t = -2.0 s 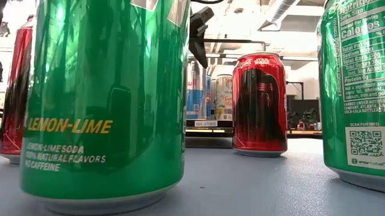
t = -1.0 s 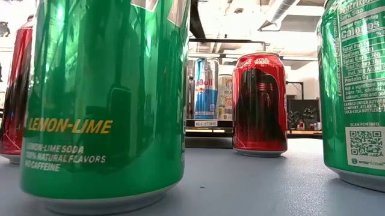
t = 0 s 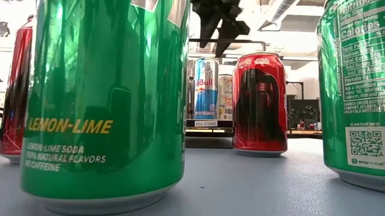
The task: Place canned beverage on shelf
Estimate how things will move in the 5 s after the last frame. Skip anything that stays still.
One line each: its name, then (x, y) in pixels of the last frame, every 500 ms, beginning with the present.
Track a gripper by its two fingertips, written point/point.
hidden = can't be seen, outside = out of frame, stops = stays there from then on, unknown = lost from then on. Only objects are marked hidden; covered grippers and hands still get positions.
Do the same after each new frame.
robot's left gripper: (149, 8)/outside (149, 9)/outside (148, 10)/outside (147, 11)/outside (146, 12)/outside (143, 14)/outside (141, 15)/outside (141, 15)/outside (141, 15)/outside (141, 15)/outside (146, 11)/outside
robot's right gripper: (203, 48)/(217, 57) (197, 52)/(210, 60) (197, 41)/(209, 53) (186, 28)/(195, 45) (193, 35)/(203, 50) (200, 43)/(212, 55) (199, 56)/(212, 65) (199, 59)/(213, 67) (206, 59)/(218, 65) (208, 52)/(220, 63) (201, 20)/(208, 35)

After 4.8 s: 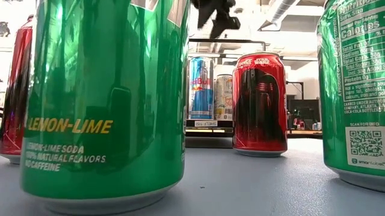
blue and silver Red Bull can: (201, 88) (201, 88) (201, 88) (201, 88) (201, 88) (202, 88) (203, 89) (209, 86) (220, 80) (227, 82) (229, 91)
robot's left gripper: (145, 12)/outside (146, 11)/outside (142, 14)/outside (142, 14)/outside (142, 14)/outside (142, 14)/outside (142, 15)/outside (139, 17)/outside (138, 17)/outside (140, 16)/outside (140, 21)/(157, 5)
robot's right gripper: (201, 29)/(211, 43) (198, 21)/(202, 37) (199, 21)/(207, 44) (196, 53)/(208, 67) (192, 56)/(204, 69) (194, 74)/(206, 83) (202, 80)/(209, 85) (213, 72)/(215, 75) (222, 73)/(220, 77) (230, 75)/(229, 77) (230, 87)/(226, 88)

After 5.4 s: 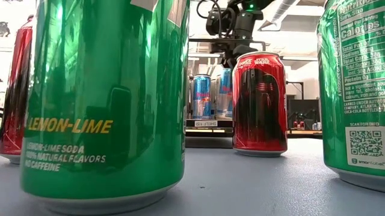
robot's left gripper: (140, 21)/(157, 5) (140, 21)/(157, 6) (140, 21)/(157, 6) (140, 21)/(157, 6) (140, 21)/(157, 6) (141, 21)/(157, 7) (147, 16)/(162, 1) (145, 5)/outside outside outside outside
robot's right gripper: (230, 88)/(226, 89) (228, 98)/(224, 98) (230, 95)/(226, 96) (231, 96)/(225, 95) (224, 84)/(219, 83) (217, 51)/(215, 52) (228, 23)/(223, 36) (232, 39)/(227, 48) (229, 59)/(229, 60) (229, 68)/(229, 68) (227, 74)/(227, 74)

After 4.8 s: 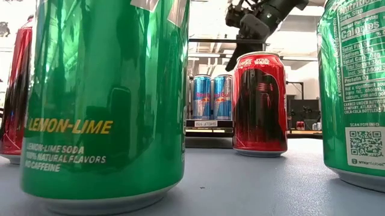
robot's right gripper: (226, 70)/(226, 70) (231, 58)/(231, 58) outside outside outside outside outside outside outside outside outside

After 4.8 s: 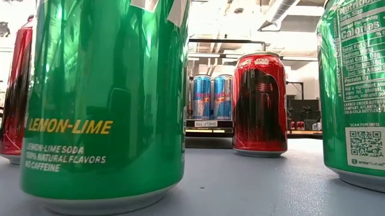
red Star Wars Coca-Cola can: hidden hidden hidden (281, 57) (262, 71) (243, 84) (230, 93) (227, 95) stops
robot's right gripper: outside outside (347, 18)/(325, 29) (274, 45)/(270, 50) (238, 64)/(237, 68) (228, 77)/(227, 81) (226, 83)/(226, 87) (226, 82)/(225, 87) stops

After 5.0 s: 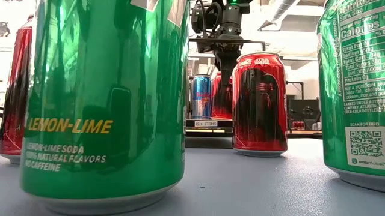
robot's right gripper: (224, 83)/(222, 88) (222, 83)/(221, 88) (222, 83)/(221, 88) (225, 85)/(223, 89) (227, 85)/(225, 89) (227, 83)/(224, 89) (224, 82)/(222, 88) (224, 81)/(221, 88) (224, 62)/(223, 67) (239, 61)/(242, 62) (237, 91)/(237, 91)

